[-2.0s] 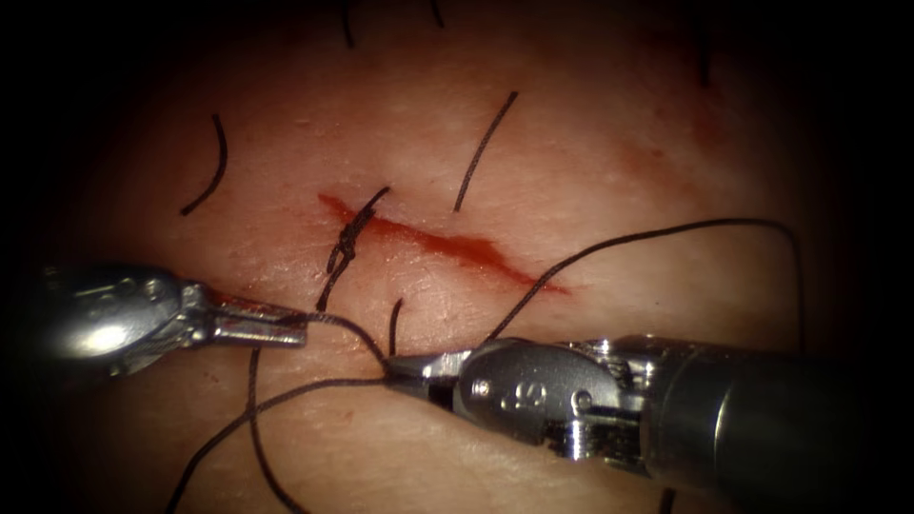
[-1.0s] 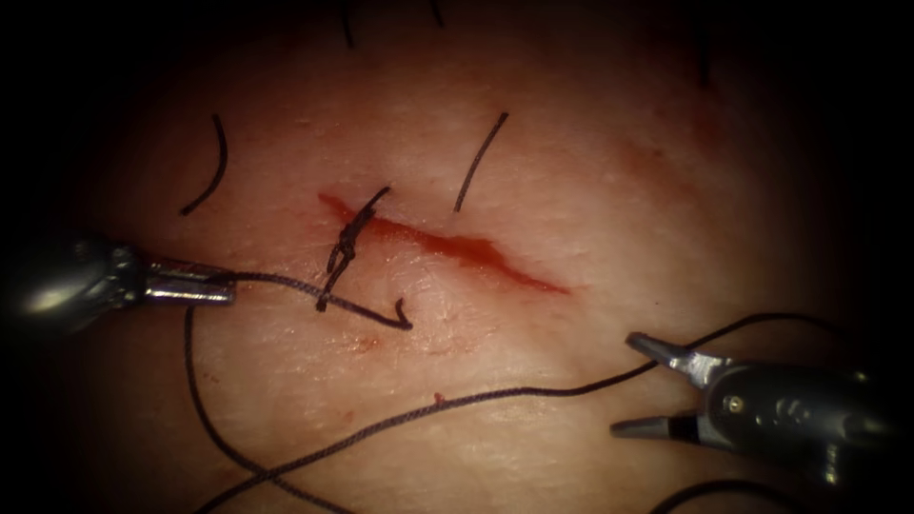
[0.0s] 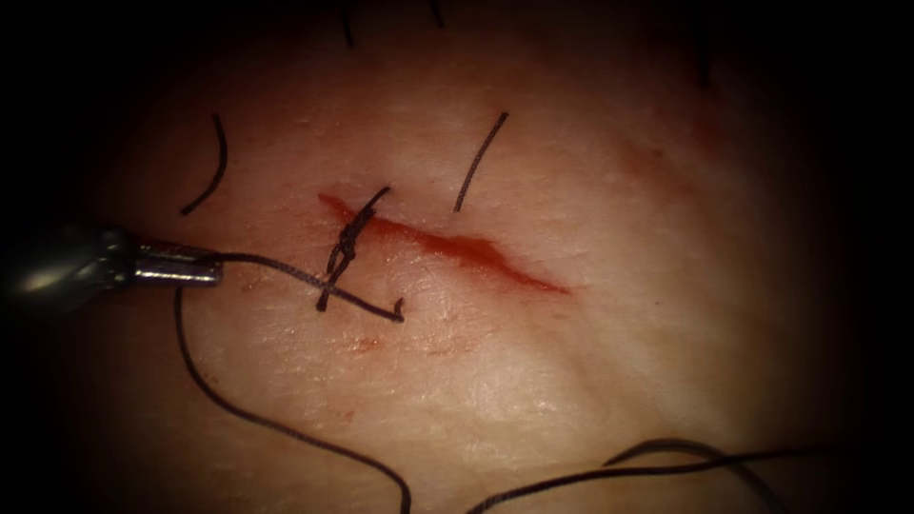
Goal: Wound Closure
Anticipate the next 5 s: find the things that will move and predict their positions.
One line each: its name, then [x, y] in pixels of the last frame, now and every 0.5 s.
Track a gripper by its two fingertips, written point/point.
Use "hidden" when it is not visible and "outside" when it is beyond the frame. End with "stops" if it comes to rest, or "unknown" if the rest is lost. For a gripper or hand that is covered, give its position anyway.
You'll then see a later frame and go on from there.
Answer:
black suture thread: [393, 393] [400, 367] [400, 365] [374, 390] [354, 398] stops
curved suture needle: [711, 457] [706, 448] [706, 448] [704, 445] [698, 444] stops
left gripper: [220, 257]/[219, 277] [203, 254]/[201, 271] [197, 251]/[195, 268] [204, 265]/[202, 285] [230, 296]/[229, 316] [231, 337]/[231, 357] [194, 309]/[209, 471] [176, 358]/[184, 508] [183, 392]/[181, 505] [201, 414]/[193, 483] [210, 444]/[208, 463]
right gripper: outside outside outside outside outside [693, 143]/[673, 246] [517, 169]/[499, 277] [491, 192]/[471, 300] [474, 199]/[451, 306] [460, 206]/[437, 311] [424, 191]/[397, 291]

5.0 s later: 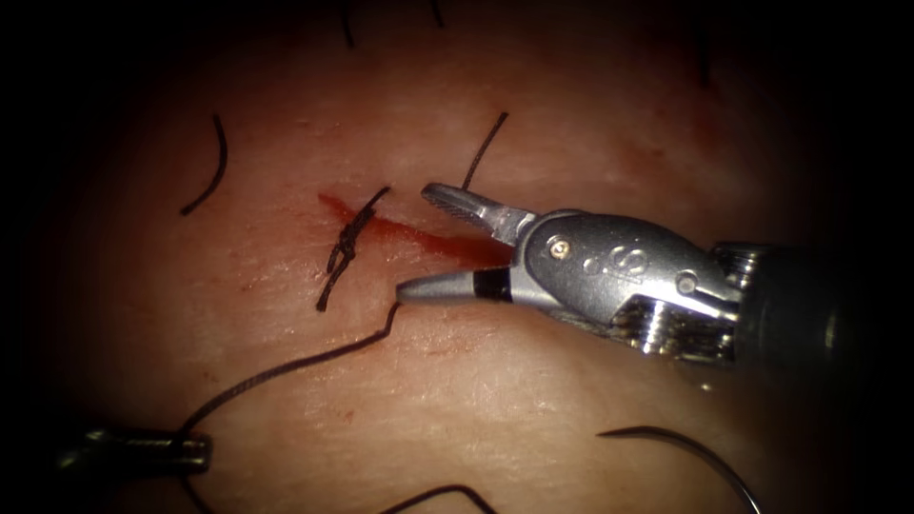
black suture thread: [350, 400] [350, 364] [377, 331] [413, 336] [420, 336] [416, 336] [413, 336] [409, 336] [406, 336] [403, 336] [398, 339]
left gripper: [210, 444]/[208, 463] [214, 311]/[214, 328] [291, 226]/[291, 240] [379, 262]/[376, 275] [403, 299]/[405, 317] [391, 311]/[404, 349] [359, 331]/[390, 403] [311, 346]/[361, 466] [344, 368]/[389, 499] [432, 397]/[455, 511] [436, 440]/[439, 476]
right gripper: [424, 191]/[397, 291] [324, 243]/[323, 257] [322, 257]/[321, 270] [339, 258]/[337, 271] [348, 237]/[340, 263] [356, 203]/[333, 259] [356, 187]/[326, 259] [357, 186]/[326, 260] [354, 187]/[322, 261] [349, 189]/[317, 262] [347, 191]/[316, 264]

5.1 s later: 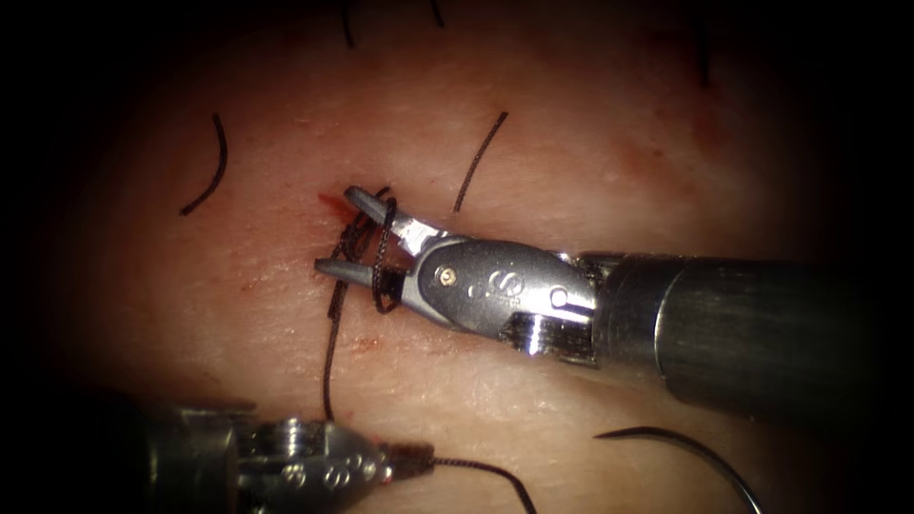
black suture thread: [397, 340] [388, 340] [392, 313] [392, 323] [398, 323] [451, 286] [498, 271] [507, 276] [503, 274] [500, 271] [495, 271]
left gripper: [433, 450]/[431, 467] [383, 471]/[383, 490] outside [369, 464]/[369, 473] [279, 250]/[277, 280] [378, 87]/[374, 113] [478, 10]/[474, 33] [481, 47]/[478, 65] [428, 102]/[427, 117] [404, 123]/[404, 138] [414, 117]/[414, 133]
right gripper: [347, 191]/[316, 264] [364, 183]/[336, 248] [361, 186]/[334, 248] [345, 227]/[326, 280] [323, 260]/[314, 313] [312, 278]/[309, 327] [314, 288]/[312, 333] [331, 290]/[328, 324] [345, 268]/[342, 288] [350, 247]/[346, 261] [349, 238]/[338, 259]

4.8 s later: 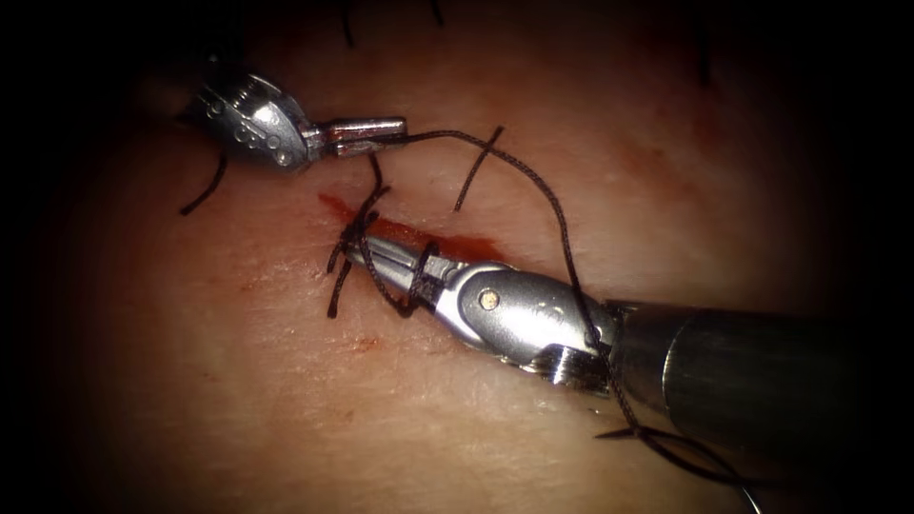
black suture thread: [500, 271] [488, 271] [476, 271] [464, 271] [497, 275] [529, 278] [531, 278] [526, 278] [521, 278] [515, 278] [509, 278]
left gripper: [406, 126]/[406, 141] [426, 105]/[426, 121] [446, 85]/[446, 101] [466, 64]/[466, 81] [462, 100]/[463, 116] [458, 136]/[460, 151] [439, 163]/[441, 178] [417, 189]/[419, 203] [394, 214]/[396, 228] [407, 230]/[408, 245] [420, 245]/[421, 262]
right gripper: [351, 240]/[346, 253] [346, 235]/[327, 269] [341, 230]/[307, 286] [336, 226]/[288, 303] [373, 202]/[320, 279] [410, 178]/[352, 256] [435, 174]/[376, 249] [458, 176]/[398, 247] [481, 177]/[420, 244] [487, 165]/[424, 217] [493, 153]/[428, 191]

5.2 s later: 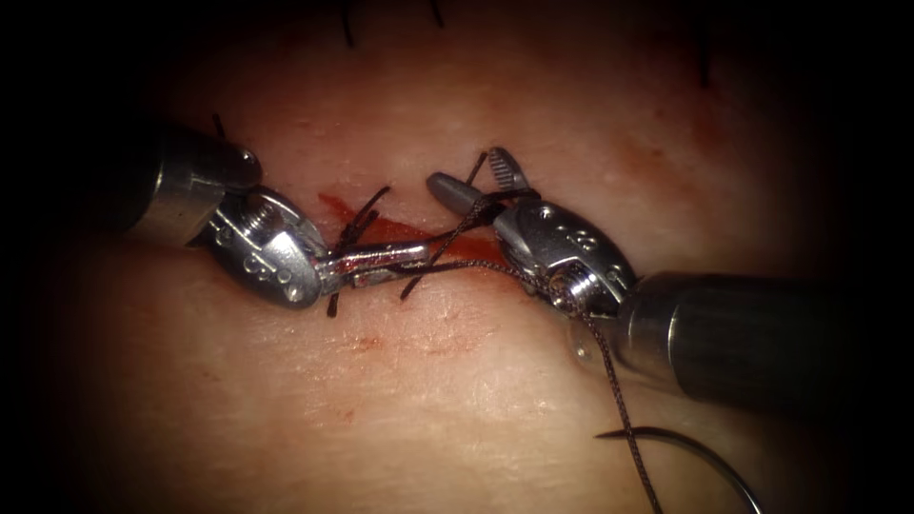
black suture thread: [507, 278] [507, 288] [507, 278] [490, 266] [478, 240] [481, 230] [494, 236] [501, 236] [507, 236] stops
curved suture needle: [695, 447] [695, 447] [695, 447] hidden hidden hidden [695, 454] [695, 455] [691, 458] [683, 465] [676, 471]
left gripper: [426, 251]/[426, 268] [416, 264]/[417, 283] [396, 207]/[397, 226] [415, 87]/[417, 105] [453, 3]/[453, 21] outside outside outside outside outside outside
right gripper: [496, 148]/[430, 180] [461, 161]/[448, 170] [453, 197]/[437, 206] [398, 230]/[385, 238] [382, 258]/[366, 266] [388, 276]/[372, 284] [381, 335]/[362, 342] [379, 336]/[360, 343] [370, 337]/[350, 346] [351, 358]/[324, 377] [332, 379]/[298, 407]

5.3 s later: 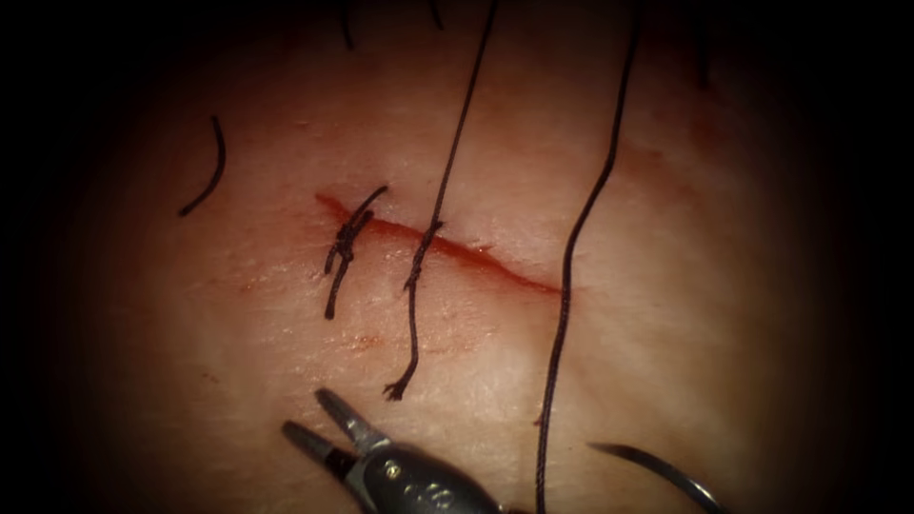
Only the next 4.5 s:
black suture thread: [507, 243] [521, 243] [500, 250] [493, 250] [498, 240] [500, 246] [494, 250] [470, 244] [462, 246] [458, 251]
curved suture needle: [671, 475] [577, 497] hidden [577, 497] stops
left gripper: outside outside outside outside [506, 79]/[508, 103] [492, 133]/[496, 157] [464, 181]/[471, 205] [381, 192]/[388, 213] [363, 196]/[371, 216] [365, 198]/[372, 216]
right gripper: [320, 391]/[283, 425] [393, 387]/[334, 455] [383, 340]/[351, 427] [376, 143]/[350, 218] [355, 122]/[345, 162] [347, 96]/[343, 111] [366, 80]/[362, 92] [366, 102]/[362, 115] [375, 129]/[372, 143] [379, 158]/[377, 173]

